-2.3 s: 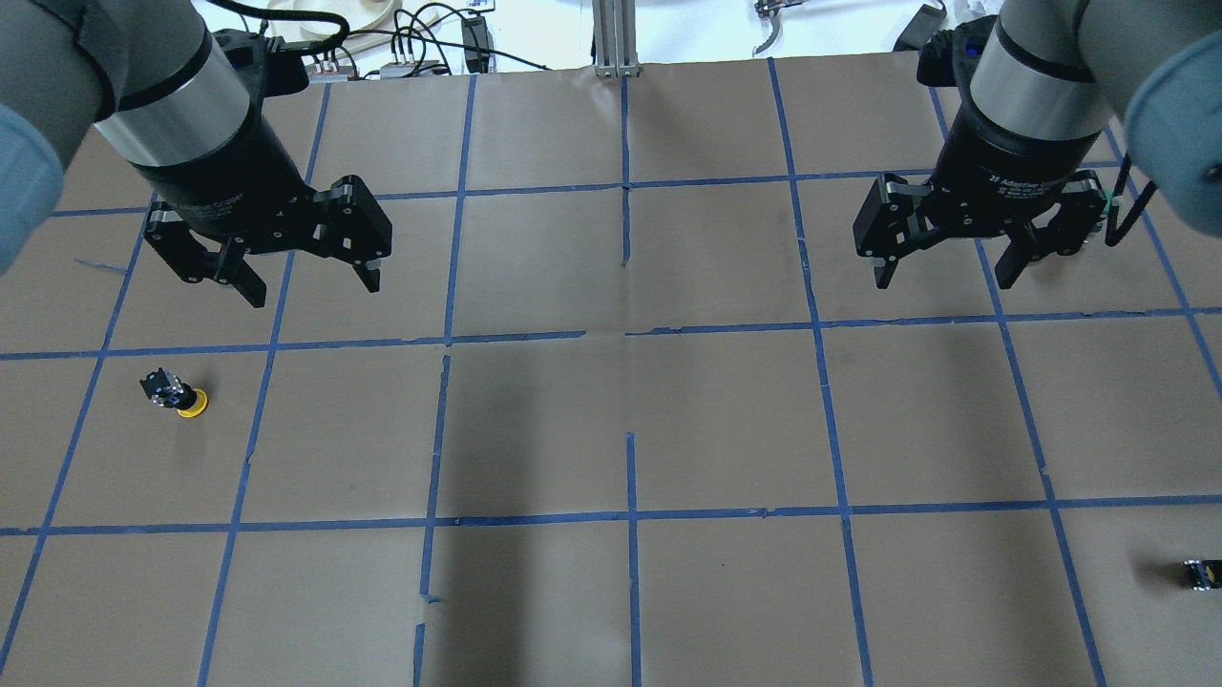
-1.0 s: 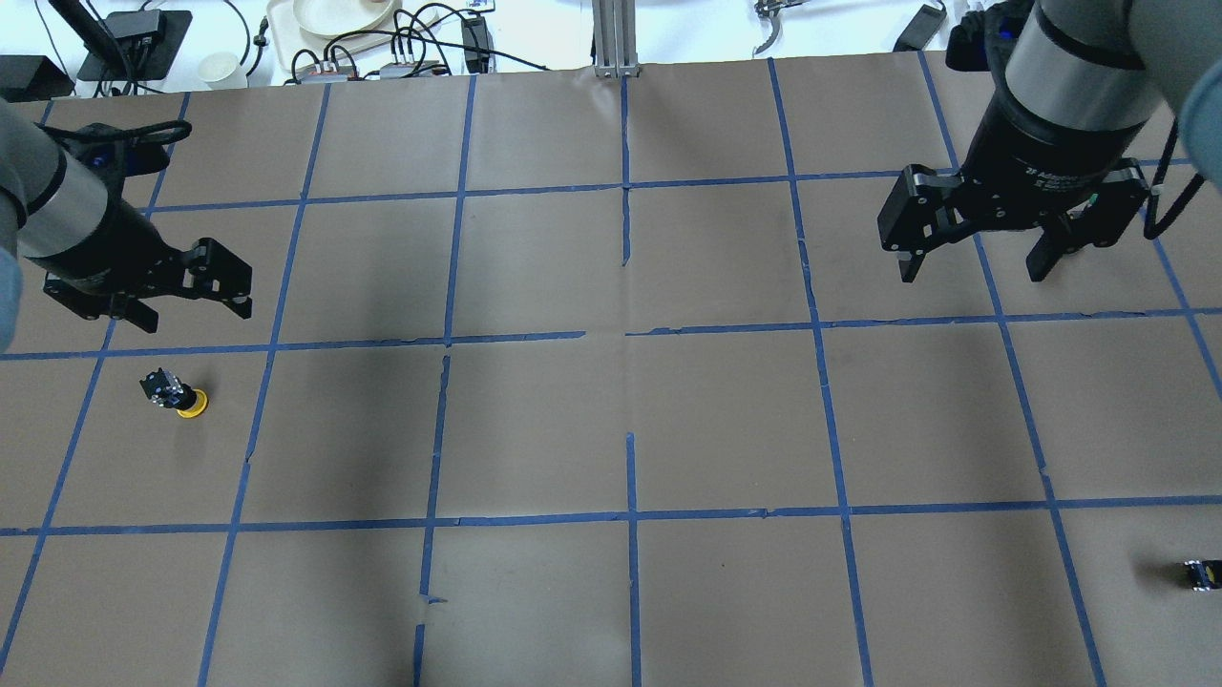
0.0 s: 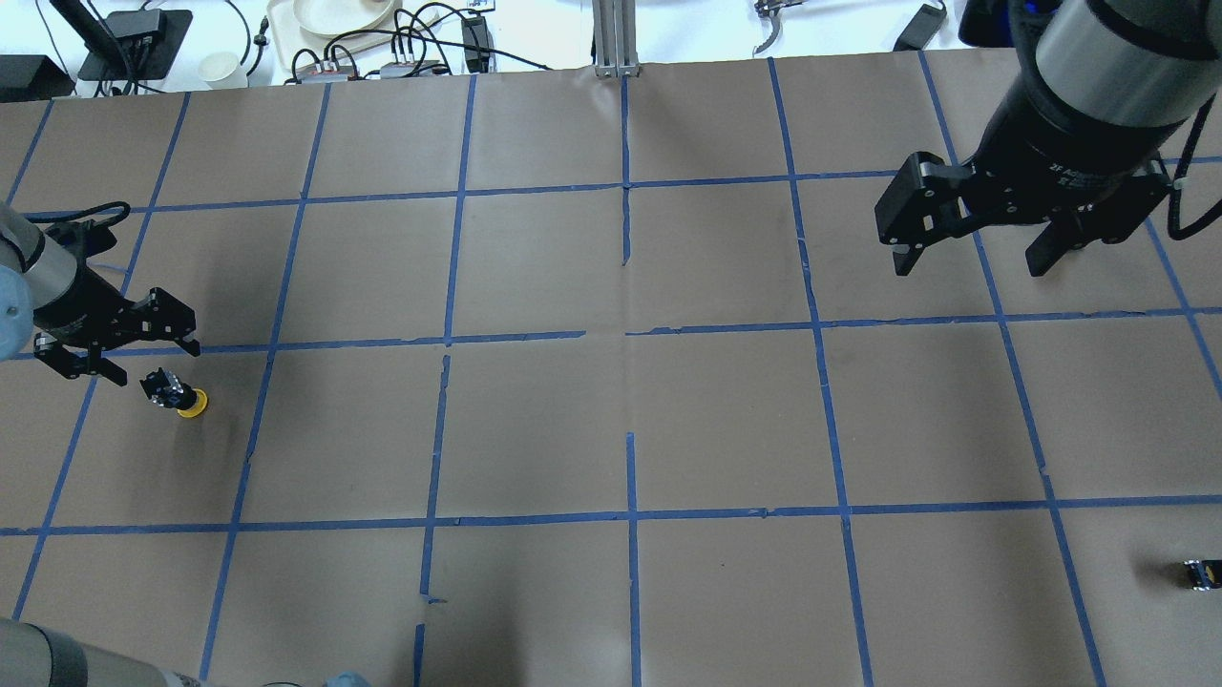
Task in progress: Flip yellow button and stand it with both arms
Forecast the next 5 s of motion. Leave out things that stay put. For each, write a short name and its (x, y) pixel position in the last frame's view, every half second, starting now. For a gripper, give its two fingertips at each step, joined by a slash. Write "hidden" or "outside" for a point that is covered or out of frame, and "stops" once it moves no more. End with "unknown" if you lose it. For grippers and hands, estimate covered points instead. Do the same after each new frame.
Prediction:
yellow push button: (174, 395) (174, 395) (174, 395) (205, 384) (308, 353) (463, 307) (622, 262) (702, 231) (713, 200) (714, 183) (714, 183)
robot's left gripper: (127, 379)/(194, 351) (140, 393)/(199, 368) (141, 401)/(186, 383) (169, 389)/(192, 379) (269, 365)/(286, 347) (444, 315)/(454, 290) (614, 276)/(619, 242) (690, 250)/(693, 212) (698, 217)/(696, 177) (696, 203)/(693, 163) (696, 201)/(693, 161)
robot's right gripper: (904, 267)/(1028, 267) (895, 274)/(1016, 276) (893, 262)/(1010, 266) (852, 246)/(965, 279) (785, 218)/(878, 284) (744, 195)/(820, 272) (729, 175)/(791, 258) (753, 128)/(801, 222) (756, 144)/(799, 239) (745, 137)/(786, 236) (732, 135)/(768, 230)

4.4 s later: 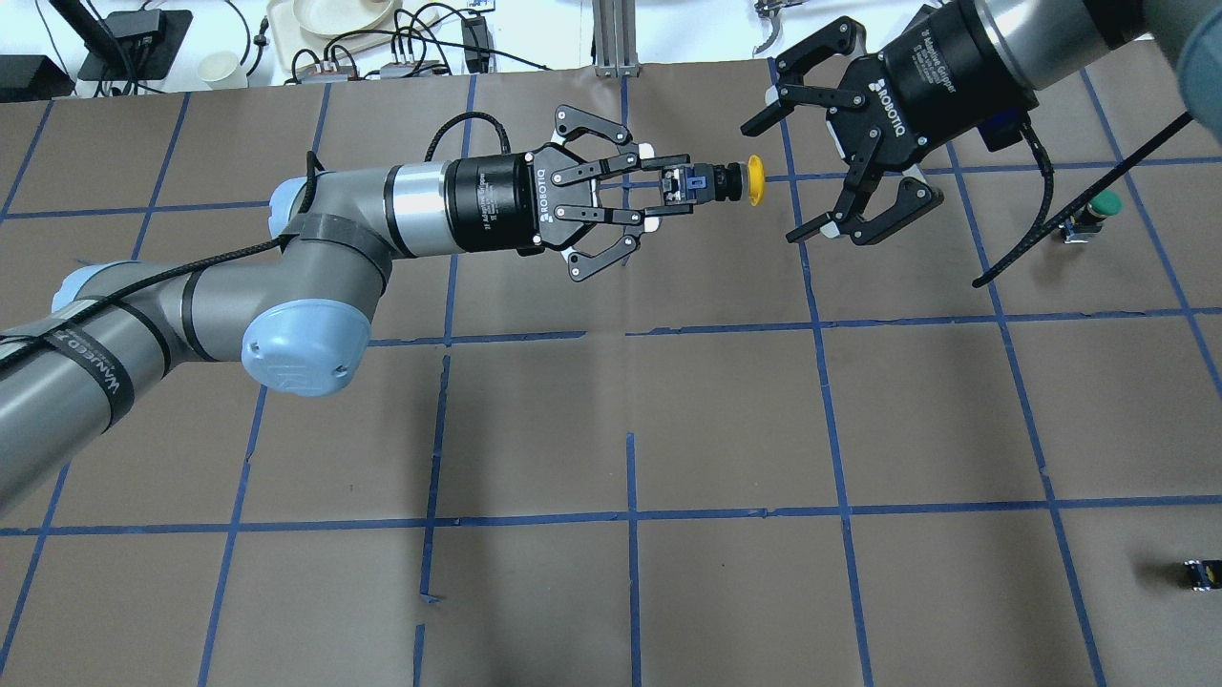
yellow push button: (714, 183) (714, 183) (714, 183) (714, 183) (721, 181) (779, 197) (888, 234) (974, 264) (1060, 294) (1146, 324) (1161, 347)
robot's left gripper: (696, 204)/(694, 164) (696, 201)/(693, 161) (696, 201)/(694, 161) (697, 201)/(694, 161) (688, 223)/(682, 124) (669, 189)/(682, 75) (646, 175)/(689, 74) (529, 239)/(610, 166) (310, 277)/(413, 257) (287, 264)/(383, 262) (266, 275)/(365, 270)
robot's right gripper: (747, 139)/(788, 237) (734, 135)/(771, 232) (729, 148)/(759, 225) (732, 169)/(748, 212) (733, 167)/(749, 210) (789, 158)/(809, 199) (901, 212)/(934, 239) (1019, 258)/(1058, 268) (1118, 284)/(1150, 274) (1162, 316)/(1184, 295) (1180, 345)/(1195, 317)

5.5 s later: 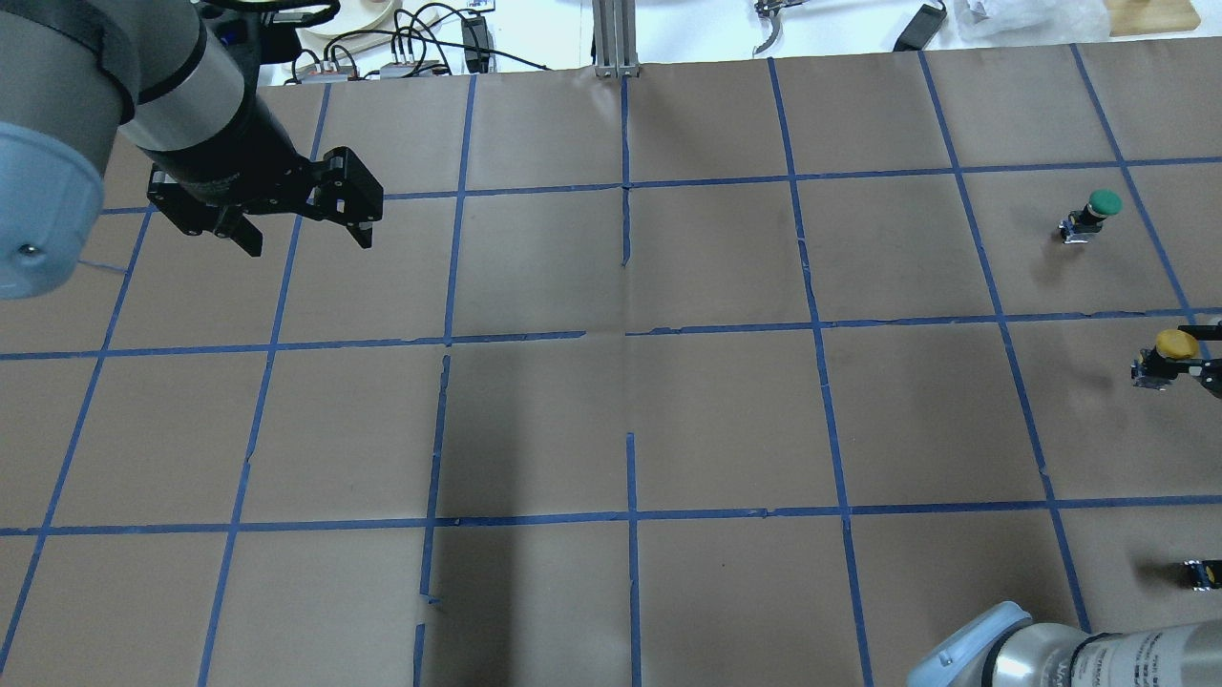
yellow push button: (1163, 359) (1153, 355) (1145, 364) stops
robot's right gripper: (1182, 360)/(1194, 331) (1172, 358)/(1185, 330) (1164, 364)/(1177, 337) (1161, 382)/(1187, 330) (1218, 370)/outside outside (1201, 308)/outside (1044, 271)/(1149, 307) (910, 304)/(1024, 330) (902, 304)/(1023, 327) (900, 302)/(1021, 326)

